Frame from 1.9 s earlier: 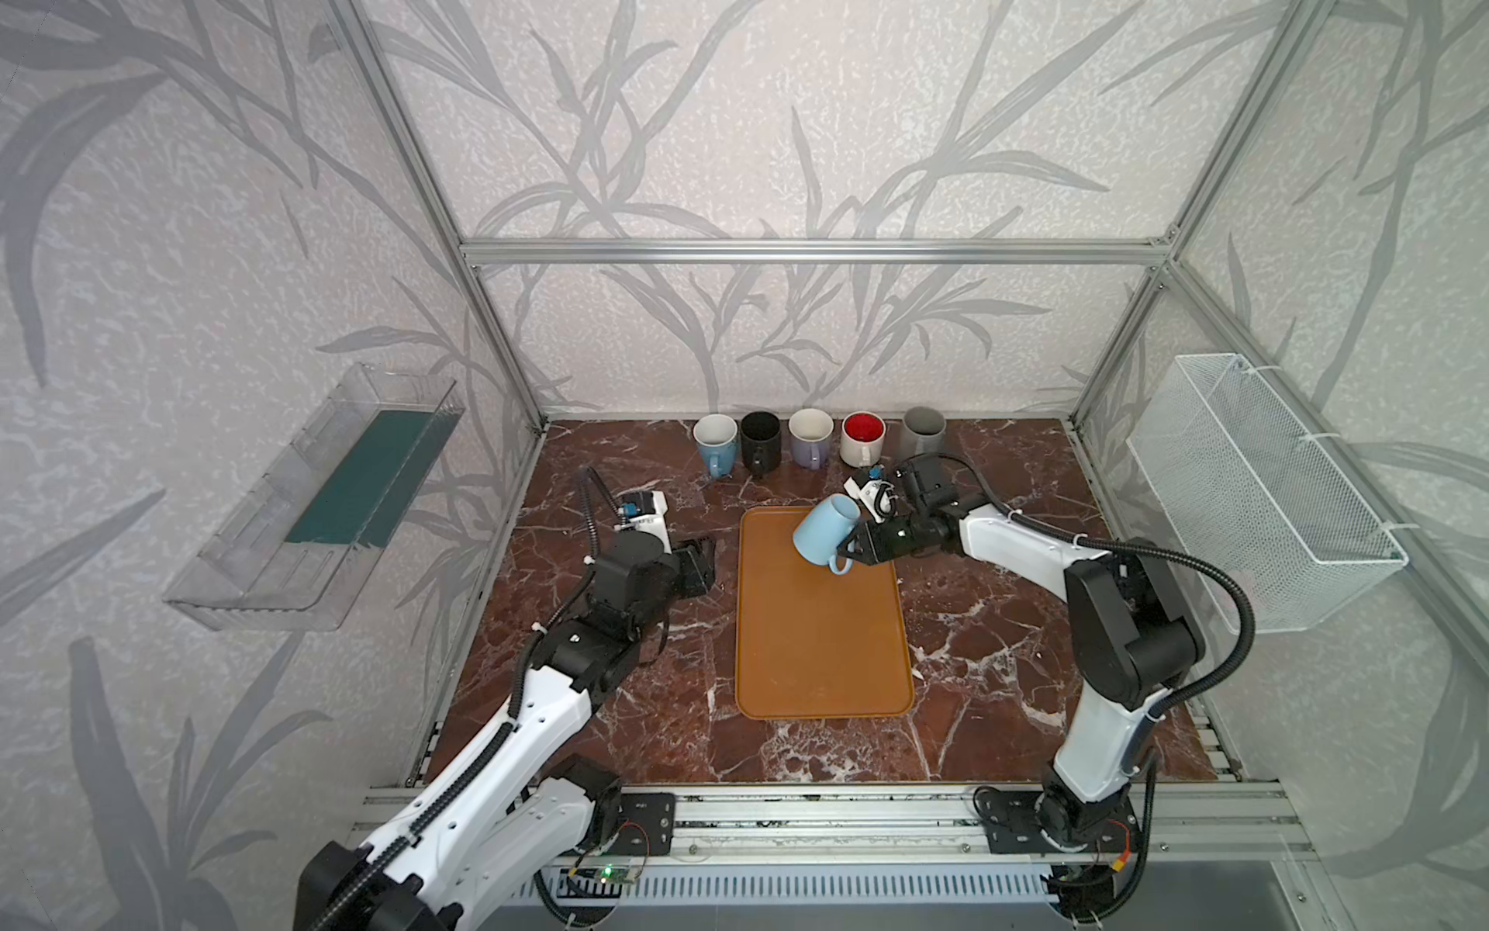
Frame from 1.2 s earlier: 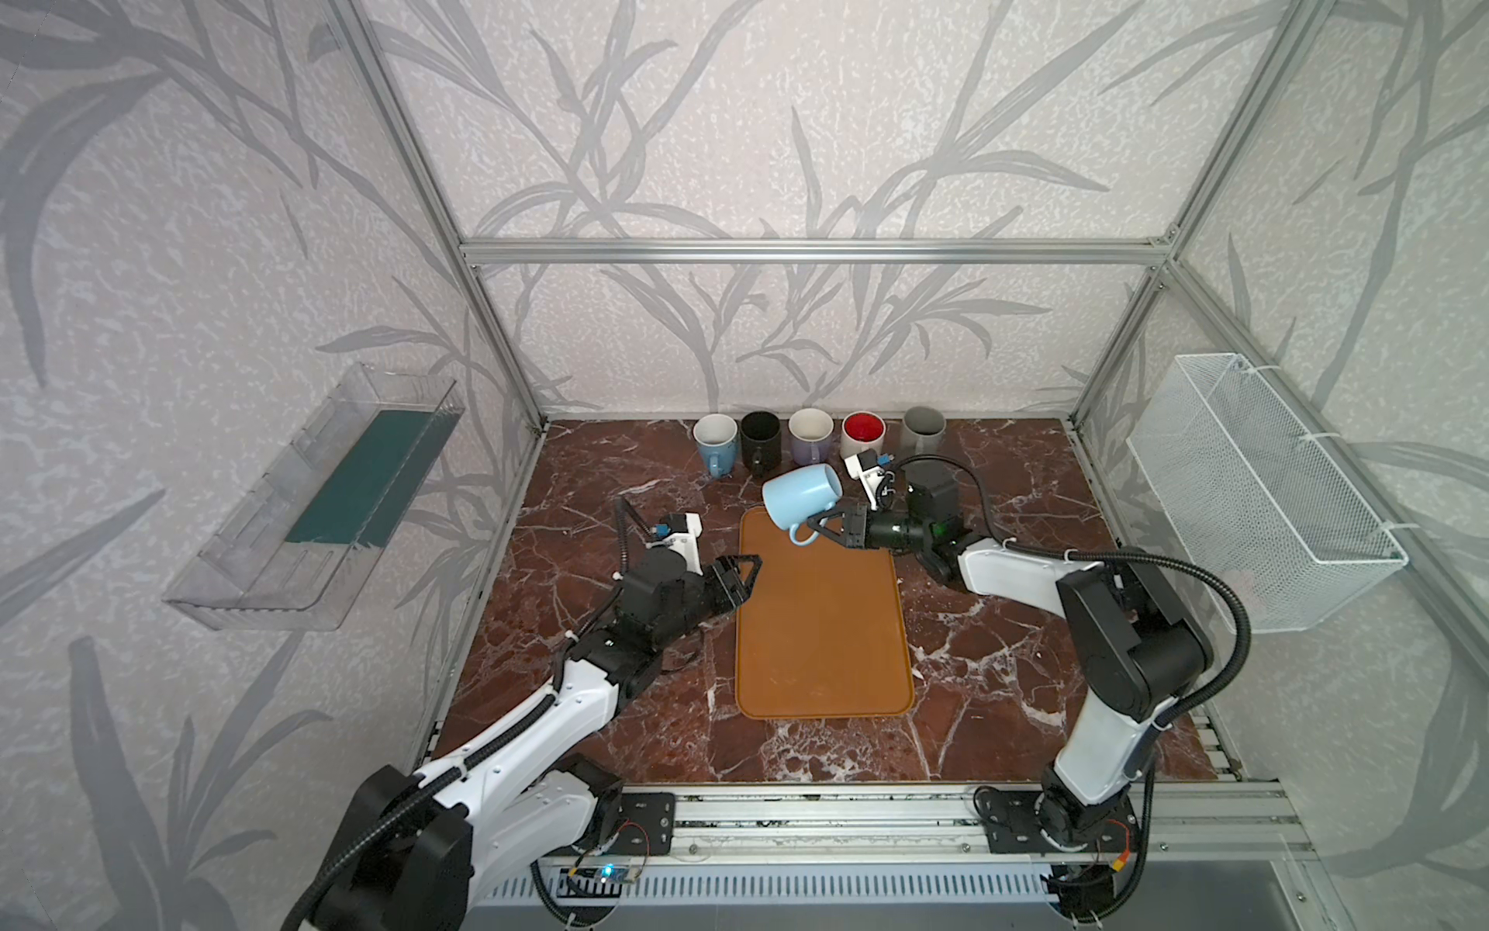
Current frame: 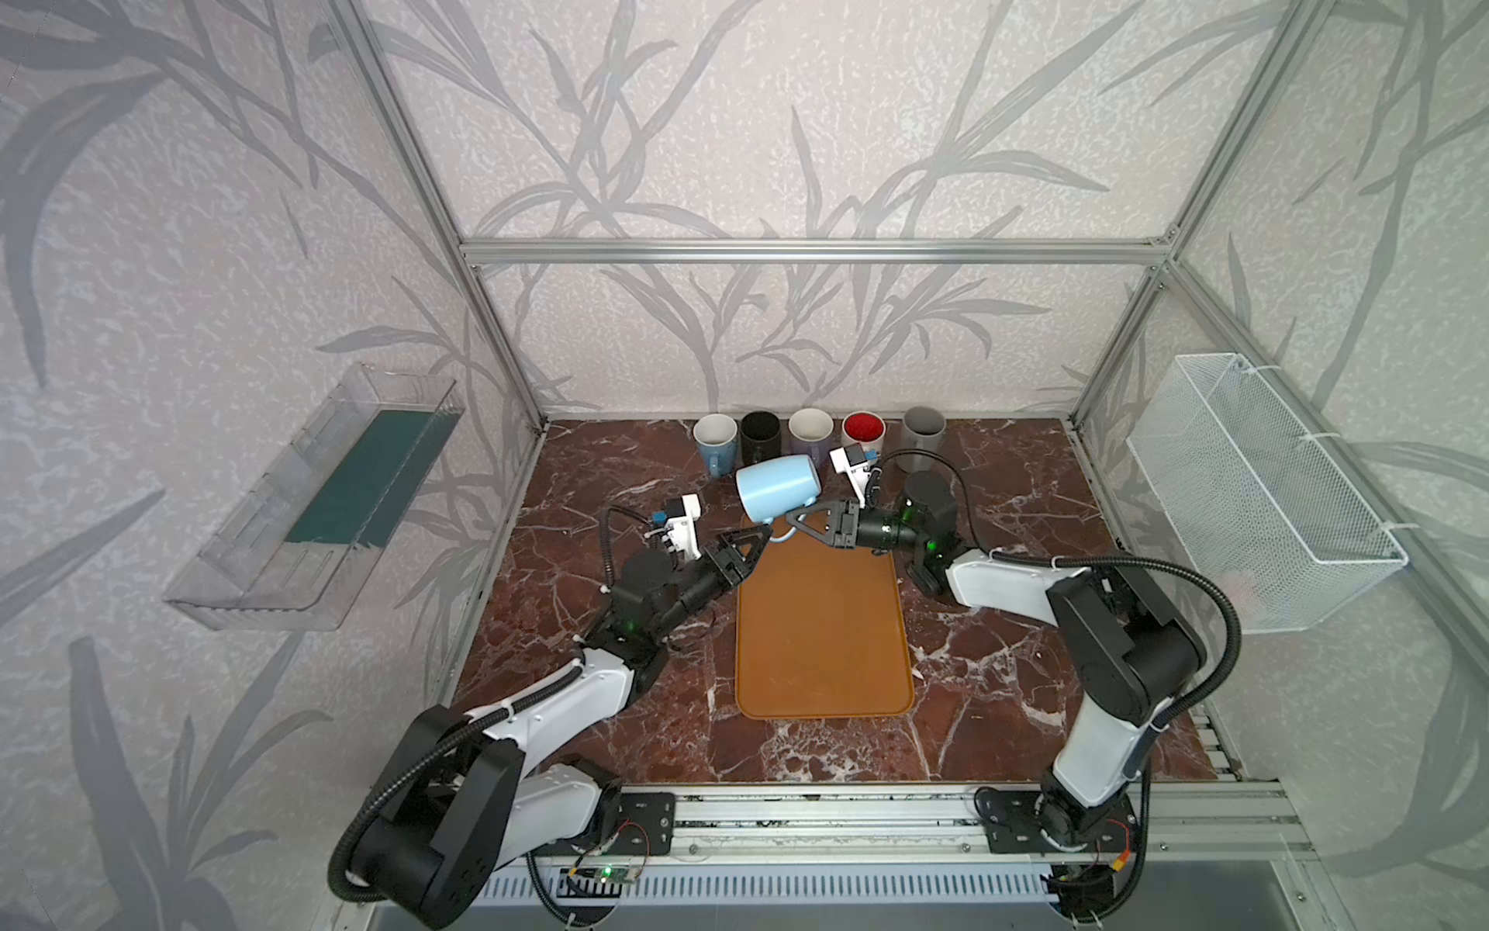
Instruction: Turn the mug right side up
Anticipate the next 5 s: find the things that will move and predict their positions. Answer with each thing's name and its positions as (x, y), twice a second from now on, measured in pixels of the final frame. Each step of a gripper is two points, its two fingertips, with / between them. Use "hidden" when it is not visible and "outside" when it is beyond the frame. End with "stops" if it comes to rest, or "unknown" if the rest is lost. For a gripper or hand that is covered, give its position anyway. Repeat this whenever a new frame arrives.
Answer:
light blue mug: (777, 489) (771, 489) (765, 490) (764, 486) (761, 487) (764, 492) (753, 495) (725, 493) (682, 488) (667, 486) (656, 467)
robot's left gripper: (758, 539)/(767, 529) (757, 535)/(766, 526) (762, 527)/(766, 523) (762, 524)/(764, 522) (762, 525)/(763, 524) (762, 526)/(764, 524) (749, 527)/(751, 525) (721, 523)/(723, 520) (679, 508)/(682, 505) (665, 512)/(668, 509) (651, 484)/(656, 481)
robot's right gripper: (786, 519)/(787, 519) (780, 517)/(780, 517) (774, 520)/(774, 520) (772, 518)/(772, 518) (771, 520)/(770, 520) (770, 522)/(768, 523) (781, 537)/(781, 539) (798, 546)/(799, 548) (838, 538)/(842, 535) (864, 537)/(869, 536) (878, 539)/(884, 541)

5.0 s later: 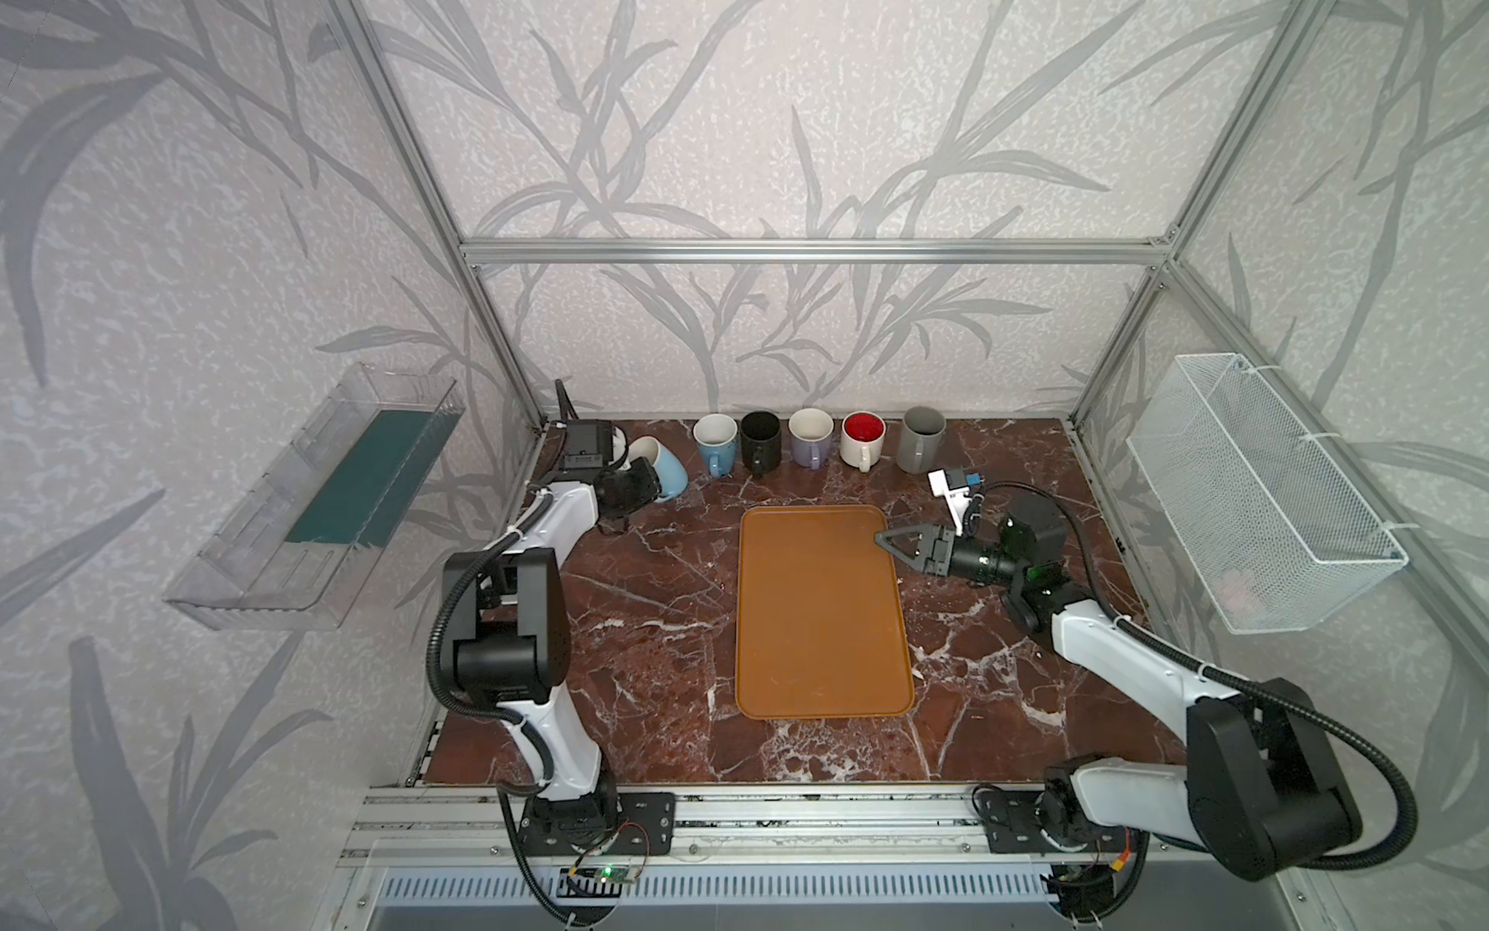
robot's left gripper: (652, 486)/(656, 484) (653, 465)/(658, 464) (657, 467)/(662, 466) (665, 452)/(671, 451) (666, 457)/(671, 457) (658, 459)/(663, 459) (656, 462)/(663, 462) (650, 463)/(666, 462) (644, 447)/(662, 445) (635, 433)/(658, 430) (602, 418)/(661, 410)
robot's right gripper: (877, 538)/(883, 539) (884, 545)/(888, 547) (885, 545)/(889, 548) (885, 546)/(889, 550) (884, 548)/(889, 551) (884, 548)/(889, 551) (885, 548)/(889, 551) (886, 549)/(890, 552) (892, 552)/(901, 554) (905, 554)/(920, 552) (914, 562)/(938, 560)

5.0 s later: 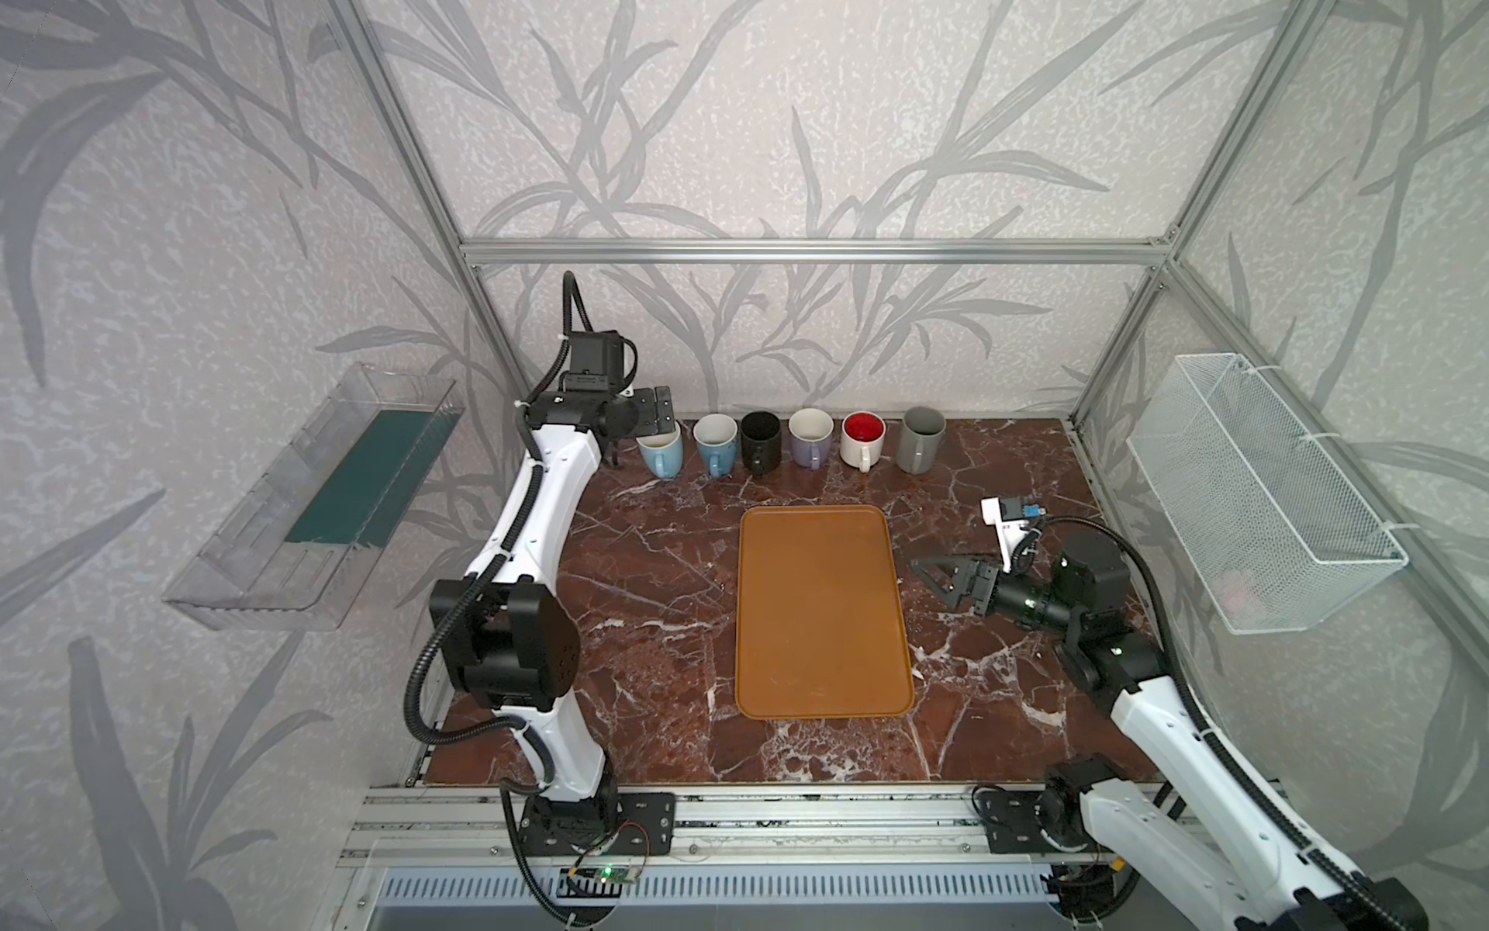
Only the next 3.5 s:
robot's left gripper: (605, 418)/(662, 410) (556, 477)/(618, 466) (540, 555)/(599, 534) (559, 563)/(614, 544) (566, 557)/(621, 541) (578, 545)/(632, 534) stops
robot's right gripper: (914, 562)/(936, 559) (931, 555)/(967, 551) (969, 544)/(1022, 550) (970, 540)/(1026, 539) (970, 547)/(1023, 544) (951, 550)/(1000, 541) stops

